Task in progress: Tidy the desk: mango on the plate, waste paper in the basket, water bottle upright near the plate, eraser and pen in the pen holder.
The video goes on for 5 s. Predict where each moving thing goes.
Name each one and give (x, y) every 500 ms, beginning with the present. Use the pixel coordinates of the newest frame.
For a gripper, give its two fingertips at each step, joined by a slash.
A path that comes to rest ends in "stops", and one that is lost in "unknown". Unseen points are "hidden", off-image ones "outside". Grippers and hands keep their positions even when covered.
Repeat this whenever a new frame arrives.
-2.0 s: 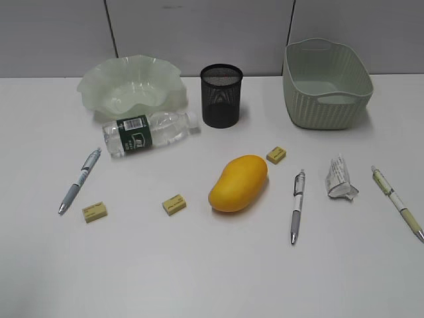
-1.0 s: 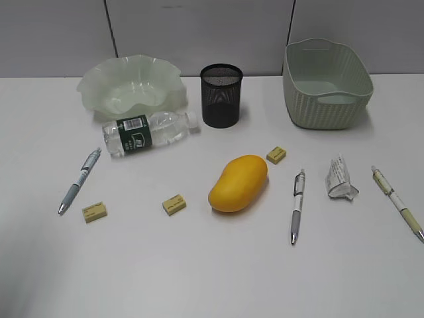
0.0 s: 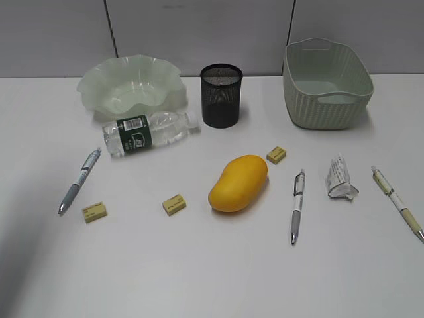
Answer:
robot's left gripper: outside outside/(20, 108) (38, 113)/(75, 119) (81, 113)/(115, 121) (136, 115)/(171, 128) (172, 140)/(206, 156) (193, 147)/(229, 165) (207, 159)/(245, 177) (210, 169)/(246, 186) (215, 161)/(251, 178) (215, 172)/(250, 188)

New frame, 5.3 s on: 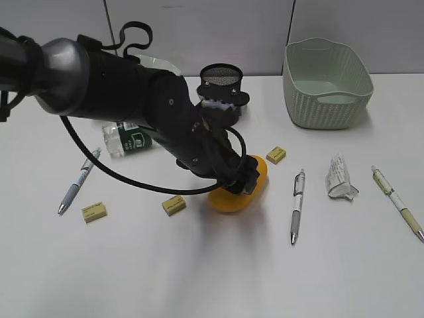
yellow mango: (238, 184) (238, 184) (238, 184) (238, 182) (237, 177) (224, 144) (172, 73) (123, 51) (122, 56) (124, 70) (128, 81)
robot's left gripper: (216, 172)/(251, 188) (217, 173)/(251, 189) (218, 174)/(252, 190) (218, 187)/(251, 201) (220, 187)/(249, 199) (220, 158)/(250, 171) (152, 78)/(184, 83) (80, 41)/(113, 42) (98, 57)/(127, 58) (114, 80)/(139, 81) (119, 91)/(143, 92)

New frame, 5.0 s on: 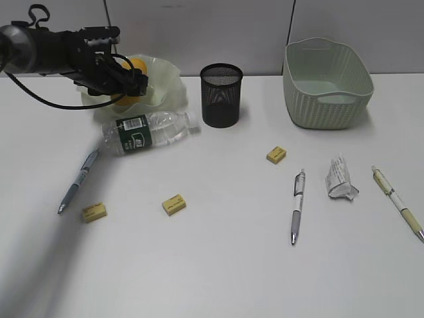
robot's left gripper: (119, 91)/(143, 91) (118, 91)/(145, 91) (109, 83)/(137, 84) (92, 94)/(122, 95) (76, 96)/(108, 98) (64, 63)/(96, 65) (30, 49)/(66, 50) outside/(15, 95) outside outside outside

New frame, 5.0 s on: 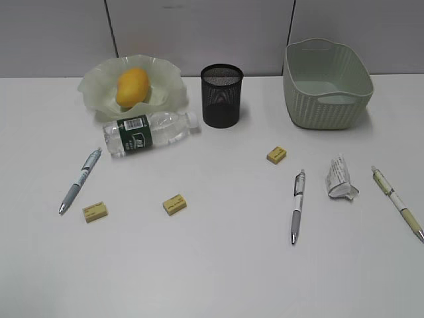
crumpled white paper: (341, 180) (341, 180) (341, 180) (341, 180) (341, 180) (341, 180) (341, 180) (340, 180) (345, 173) (352, 143) (354, 56)
robot's right gripper: outside outside outside outside (390, 160)/(423, 163) (364, 151)/(395, 157) (345, 156)/(374, 161) (323, 170)/(350, 175) (335, 165)/(338, 165) (340, 147)/(343, 147) (347, 40)/(350, 40)

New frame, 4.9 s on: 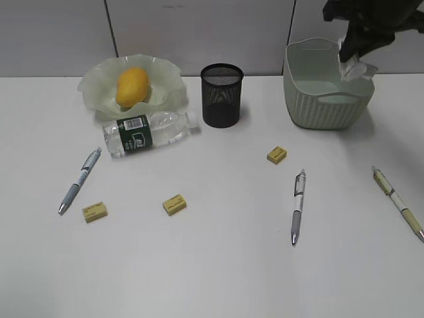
crumpled white paper: (355, 64) (350, 22) (327, 66) (309, 92) stops
robot's right gripper: (344, 54)/(347, 55) (341, 12)/(343, 12) (317, 60)/(320, 59) (303, 64)/(333, 62) (324, 49)/(358, 47) (348, 70)/(386, 67) (381, 68)/outside outside outside stops

